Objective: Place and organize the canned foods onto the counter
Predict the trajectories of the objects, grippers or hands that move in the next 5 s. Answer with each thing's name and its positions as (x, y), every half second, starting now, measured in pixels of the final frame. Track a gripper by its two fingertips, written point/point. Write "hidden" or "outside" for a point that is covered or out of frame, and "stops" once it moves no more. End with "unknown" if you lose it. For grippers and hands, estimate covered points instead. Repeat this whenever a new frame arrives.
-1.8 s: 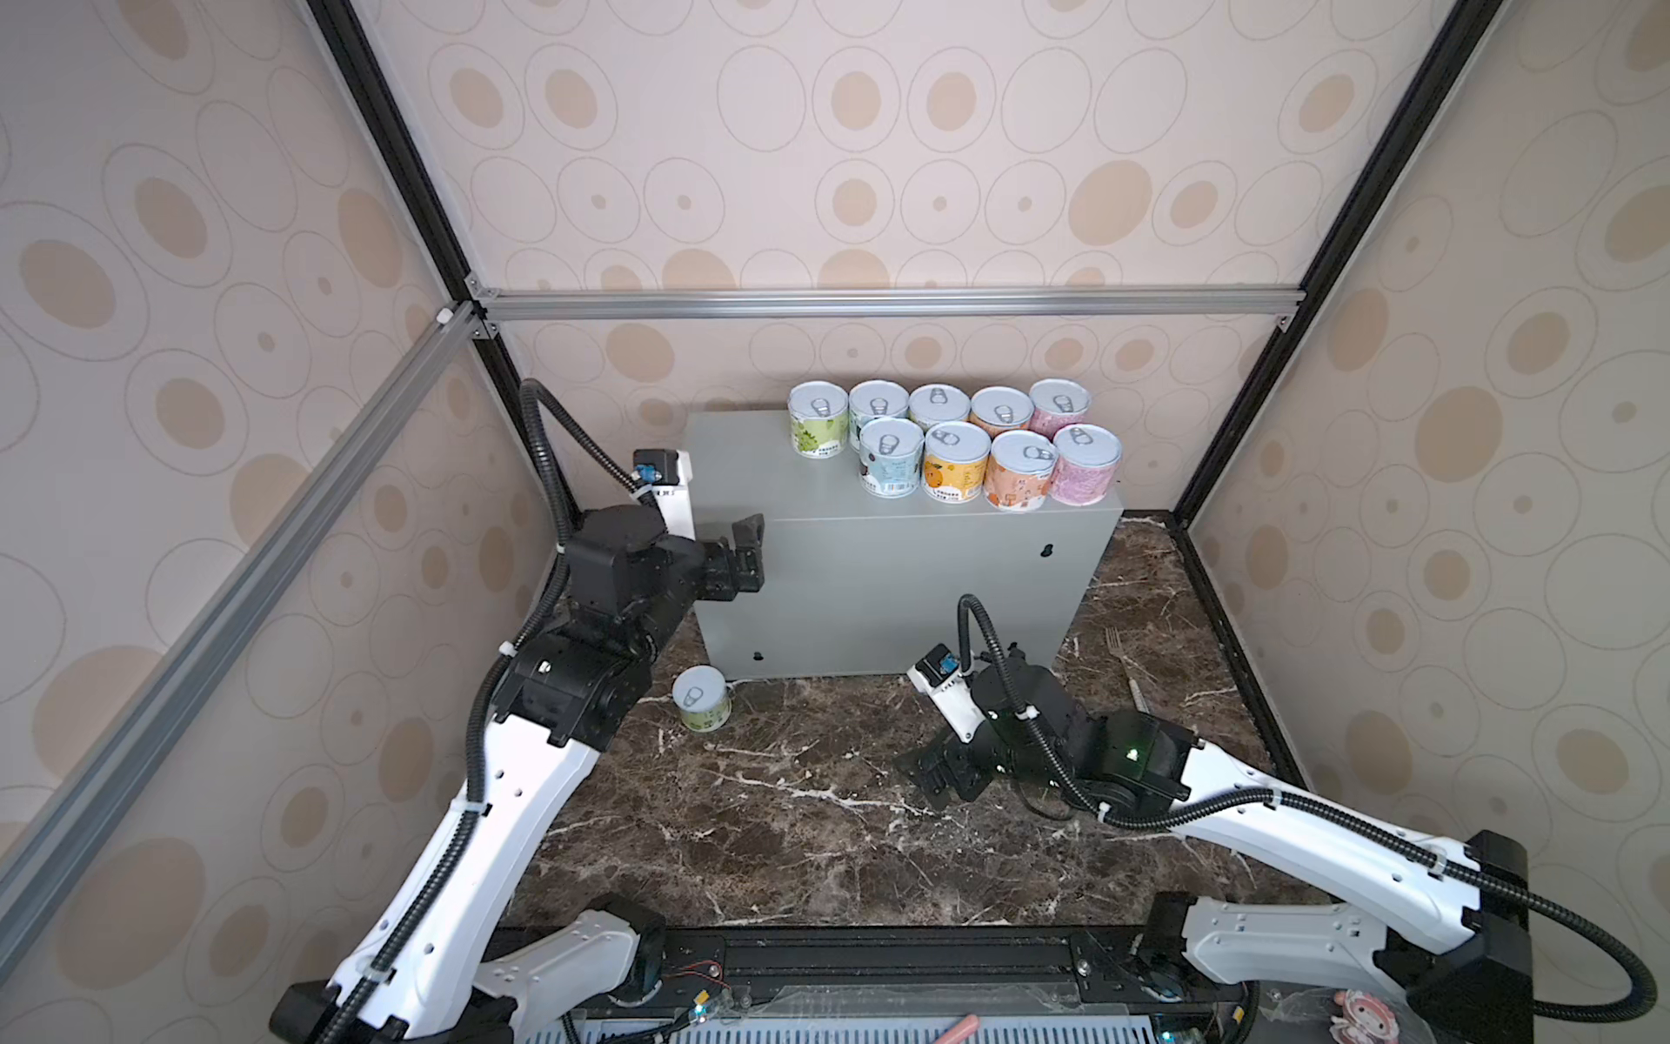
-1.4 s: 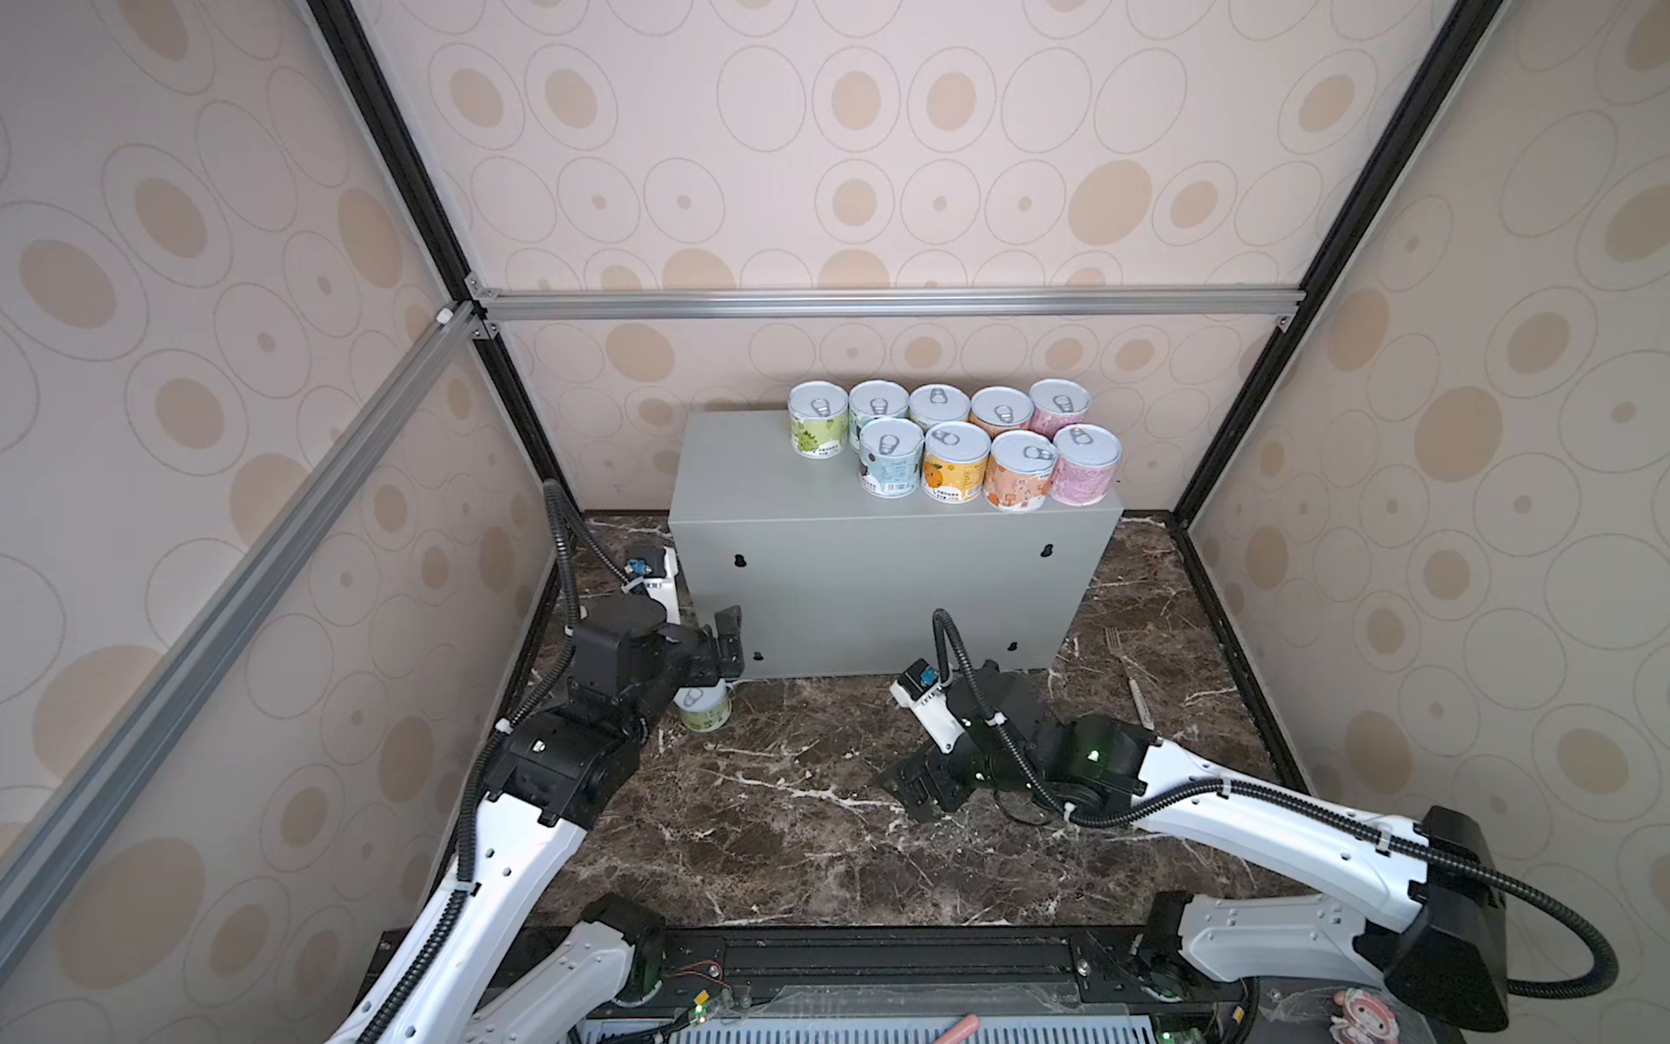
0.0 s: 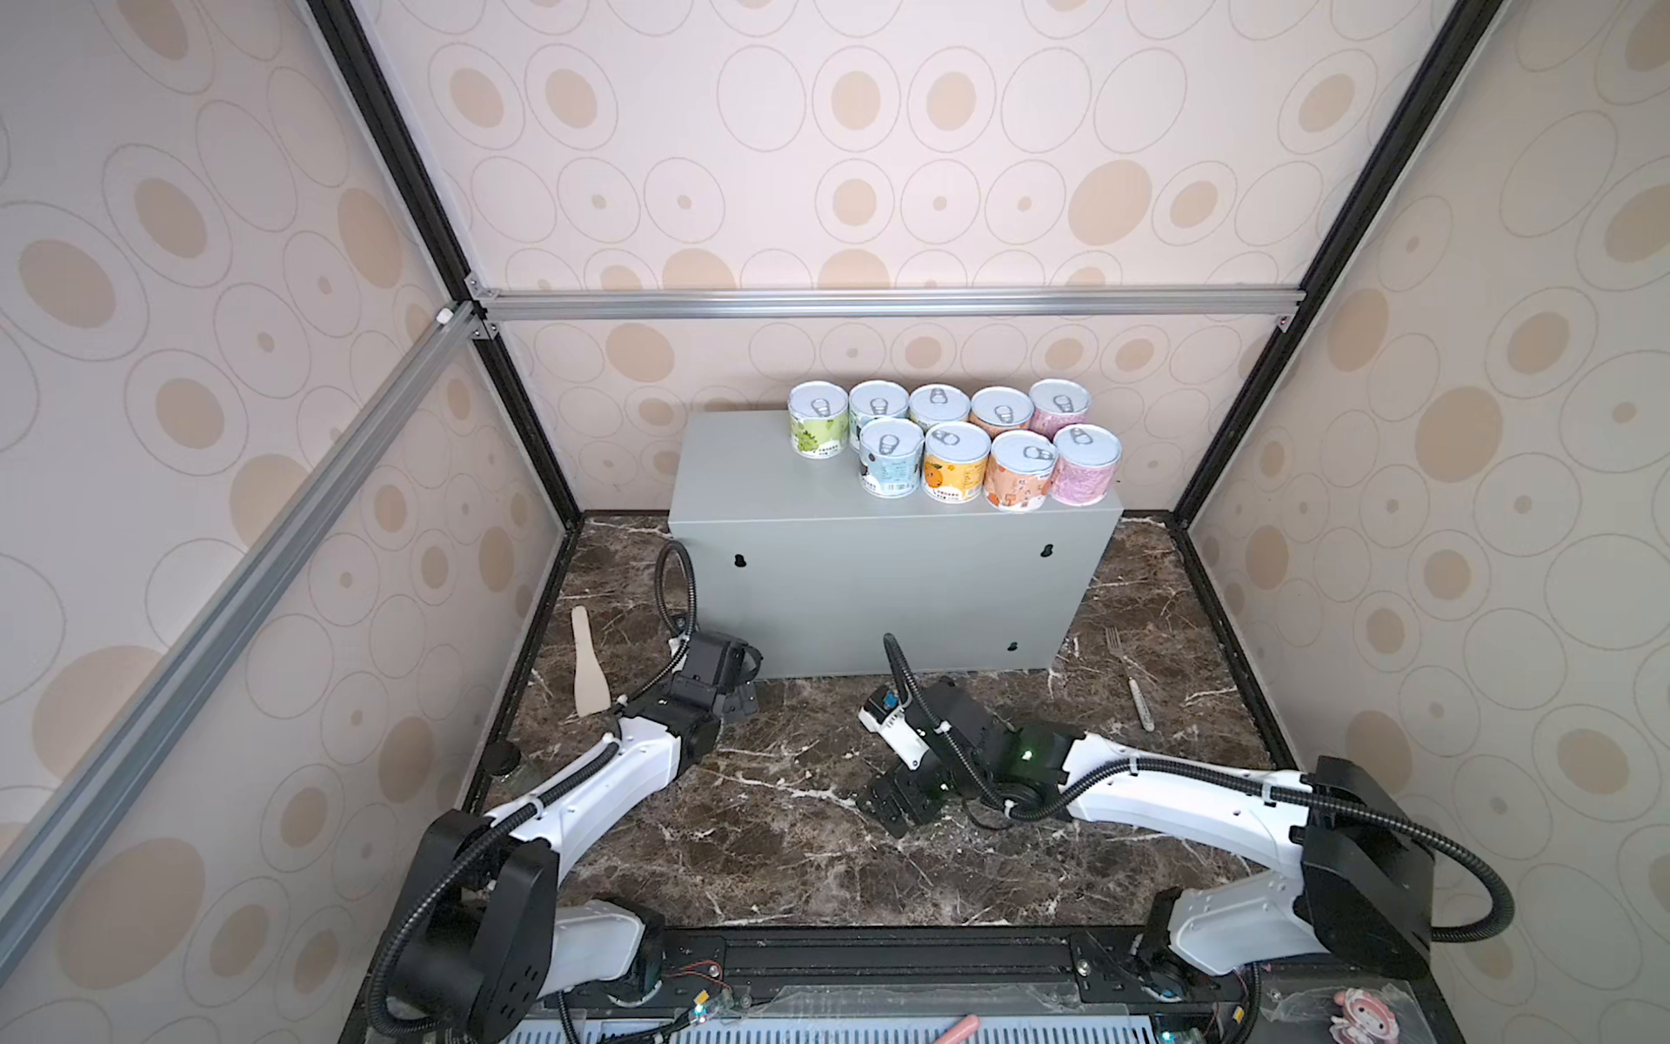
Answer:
robot's left gripper: (667, 698)/(734, 681) (669, 695)/(732, 675) (667, 697)/(721, 677) (668, 696)/(714, 678) (675, 712)/(721, 695) (717, 732)/(766, 723) (753, 760)/(803, 761) (762, 759)/(816, 761) (762, 754)/(829, 755) (762, 769)/(825, 773) (771, 760)/(830, 764)
robot's right gripper: (853, 802)/(897, 755) (854, 811)/(895, 764) (854, 805)/(896, 760) (856, 802)/(898, 757) (863, 792)/(906, 747) (883, 777)/(932, 741) (901, 778)/(952, 747) stops

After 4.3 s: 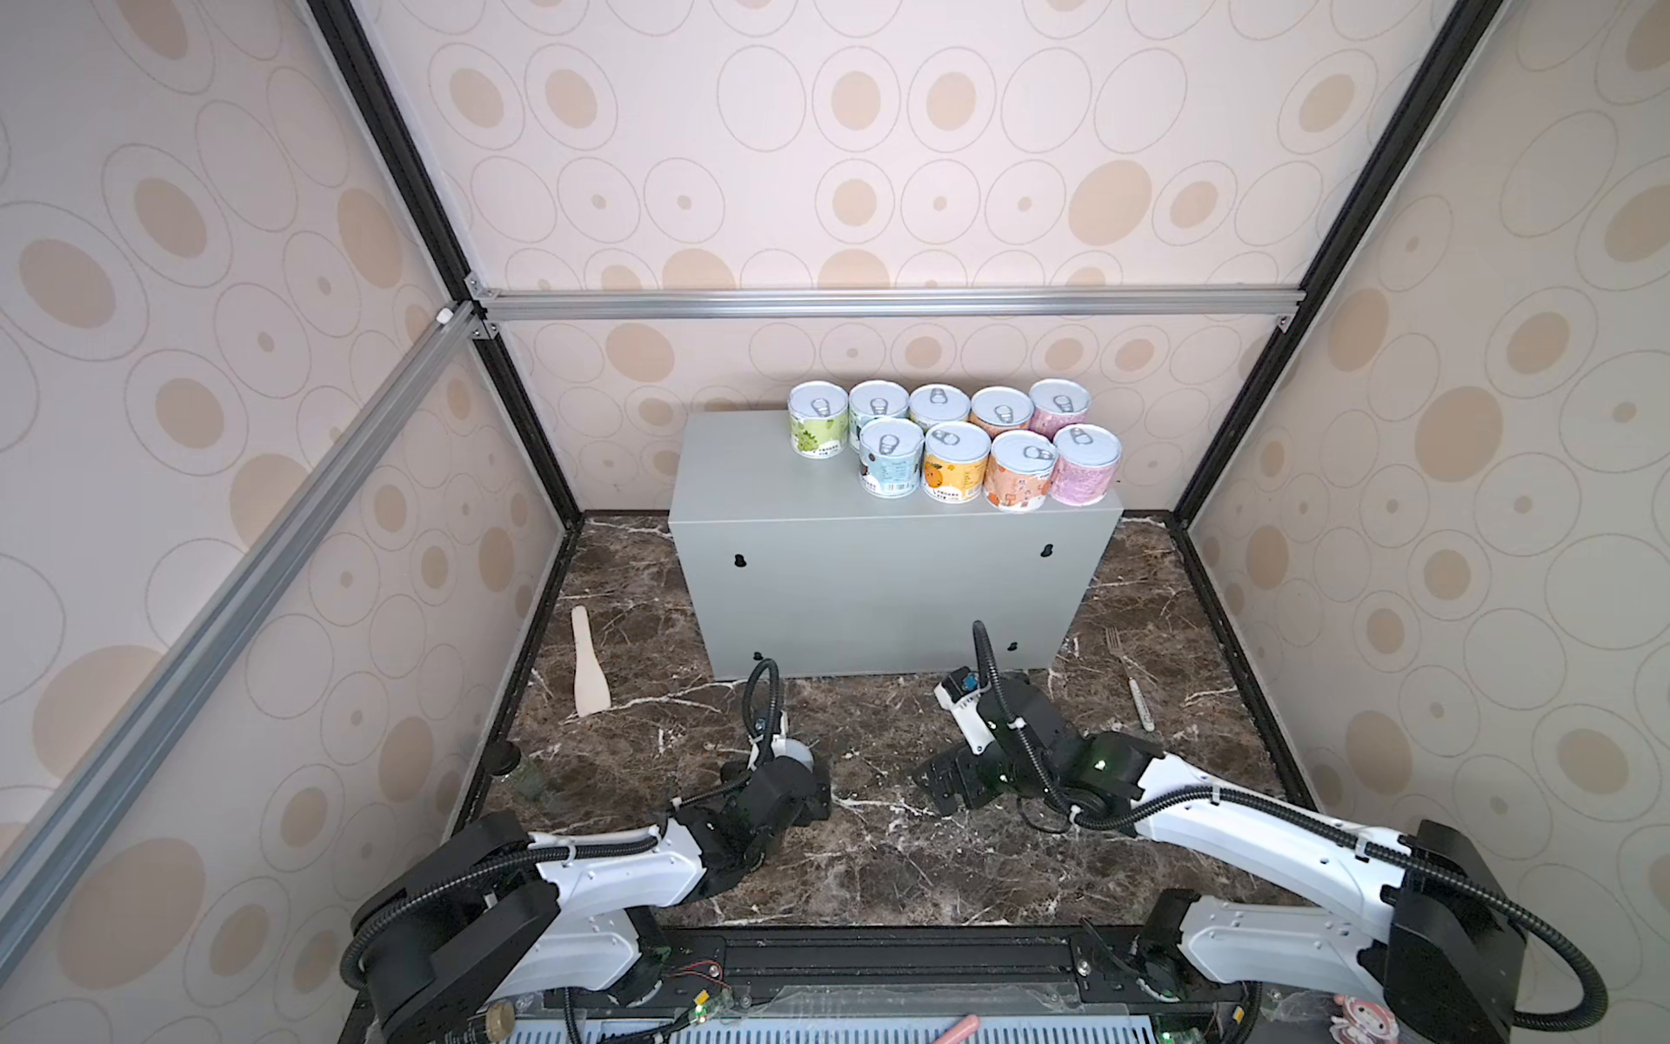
green-labelled can: (796, 767) (797, 765) (798, 762) (801, 767) (791, 741) (780, 692) (798, 582) (811, 501) (819, 473) stops
robot's left gripper: (761, 765)/(826, 767) (768, 762)/(831, 766) (779, 759)/(826, 763) (782, 766)/(830, 771) (776, 733)/(827, 738) (759, 677)/(817, 685) (769, 569)/(834, 581) (776, 493)/(842, 505) (783, 457)/(844, 468) stops
robot's right gripper: (911, 772)/(964, 742) (911, 776)/(964, 746) (908, 779)/(960, 749) (911, 774)/(963, 744) (921, 771)/(974, 740) (931, 763)/(984, 731) (932, 762)/(986, 728) (929, 750)/(983, 714) (916, 743)/(969, 708) (907, 735)/(960, 701) (907, 733)/(959, 700)

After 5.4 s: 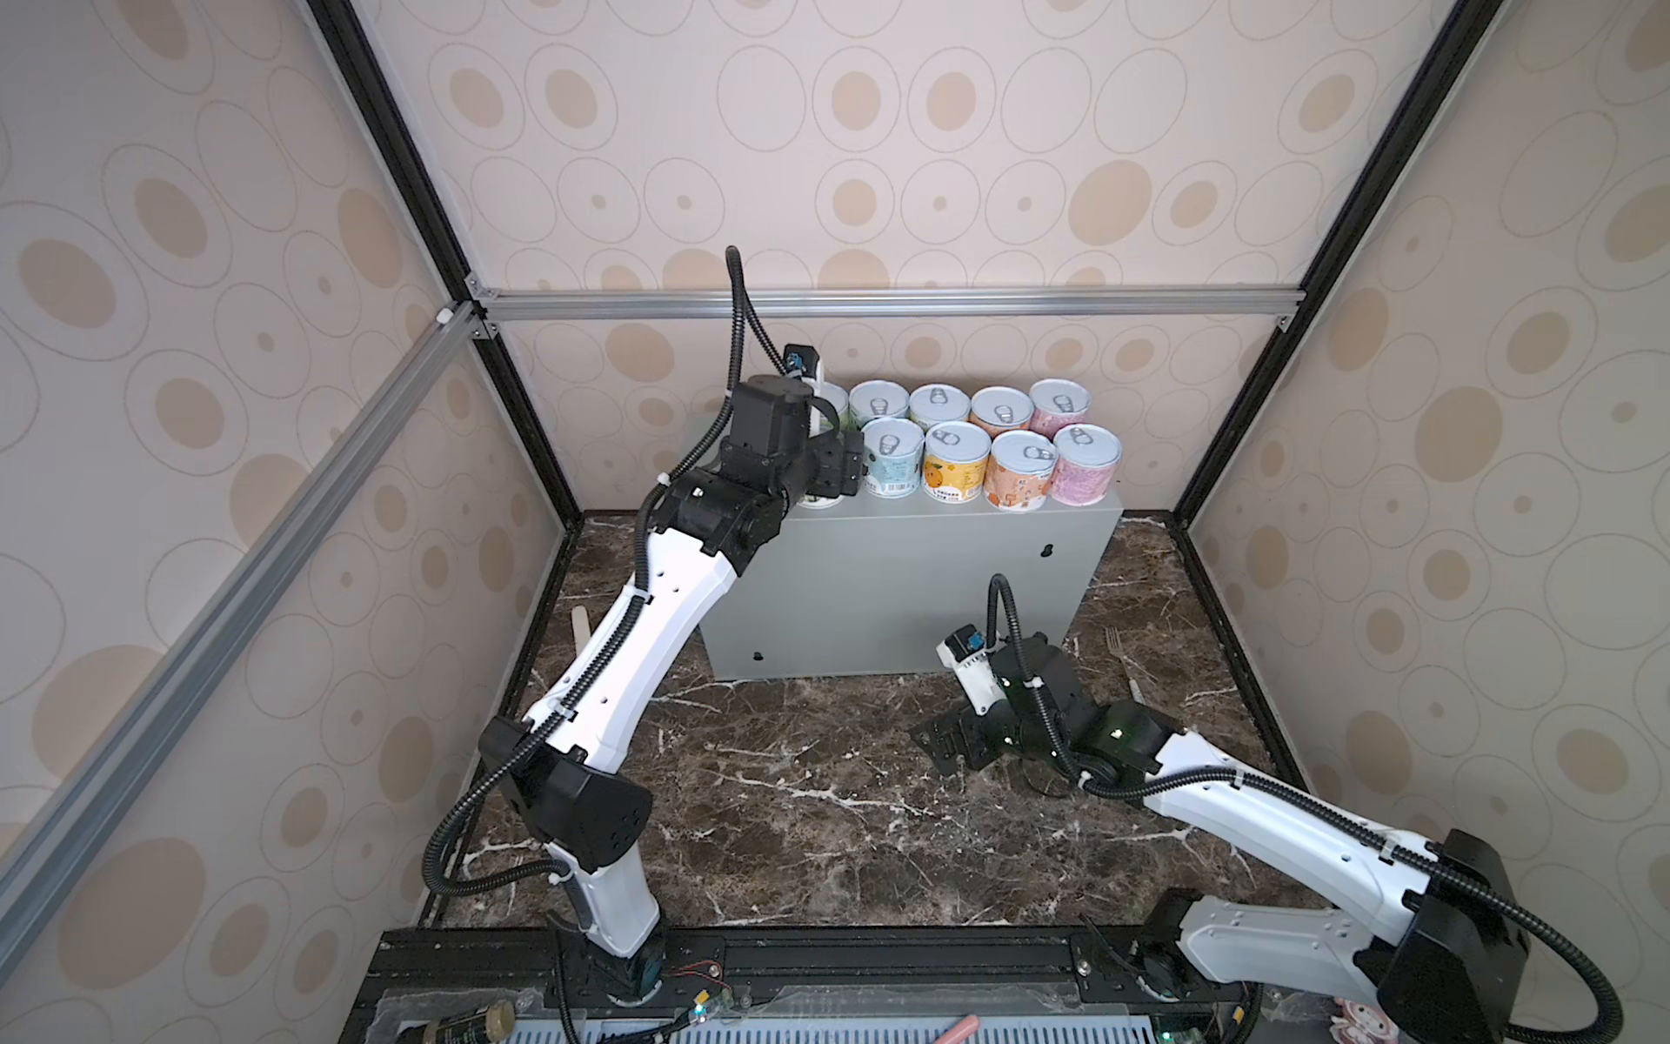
robot's left gripper: (782, 431)/(853, 441) (760, 406)/(835, 414) (753, 447)/(798, 453) (771, 487)/(810, 494) (786, 489)/(819, 495) (796, 486)/(828, 492) (804, 479)/(836, 485) (796, 473)/(835, 480) (733, 503)/(806, 515) (674, 629)/(751, 632) (669, 634)/(745, 635)
robot's right gripper: (909, 730)/(961, 697) (920, 730)/(973, 696) (934, 731)/(988, 698) (938, 731)/(992, 700) (938, 731)/(992, 700) (932, 733)/(986, 702) (931, 732)/(985, 699) (933, 732)/(987, 699) (975, 714)/(1037, 684) (1022, 722)/(1093, 706) (1042, 690)/(1114, 680)

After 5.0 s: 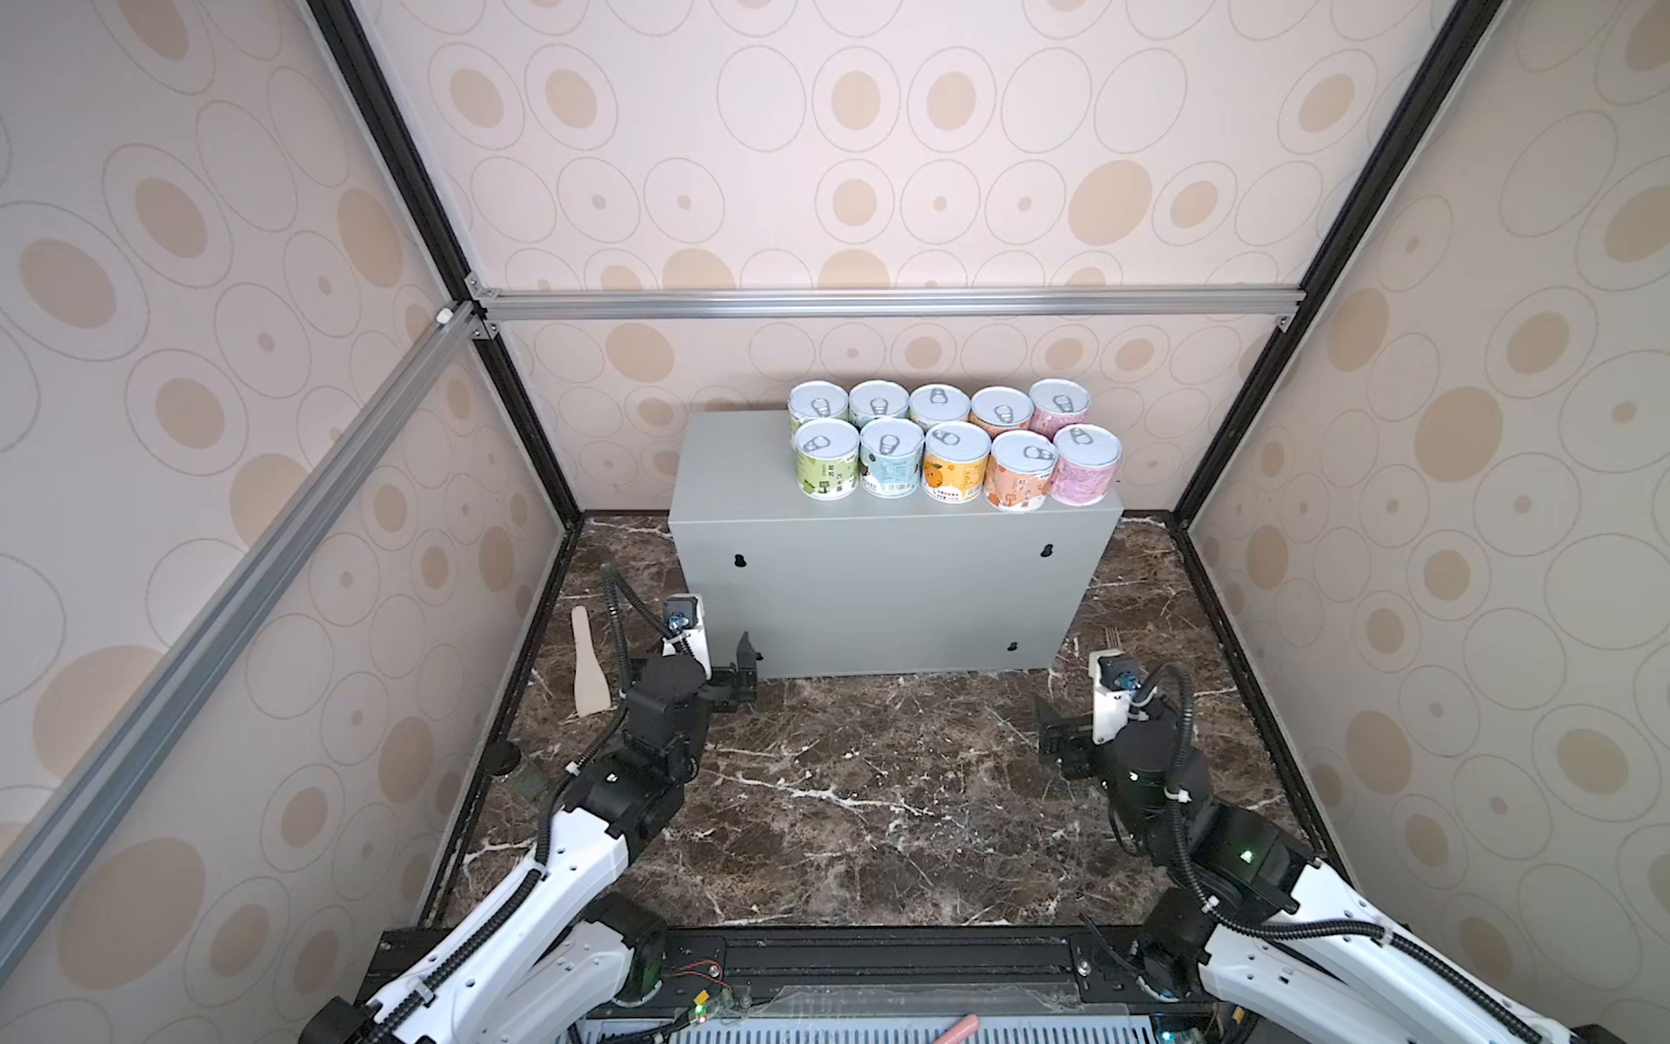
robot's left gripper: (668, 635)/(744, 636) (680, 624)/(756, 629) (693, 628)/(766, 636) (695, 628)/(769, 637) (696, 628)/(769, 637) (692, 630)/(766, 638) (669, 640)/(745, 644) (668, 642)/(739, 649) (640, 636)/(709, 635) (631, 657)/(699, 655) (631, 652)/(699, 651)
robot's right gripper: (1041, 696)/(1114, 687) (1042, 557)/(1100, 550) (1003, 511)/(1046, 503) (1007, 498)/(1044, 493) (1005, 488)/(1042, 483) (1013, 486)/(1057, 479) (1048, 589)/(1112, 583) (1070, 676)/(1142, 680) (1085, 661)/(1156, 672) (1084, 669)/(1153, 678) (1088, 628)/(1155, 638)

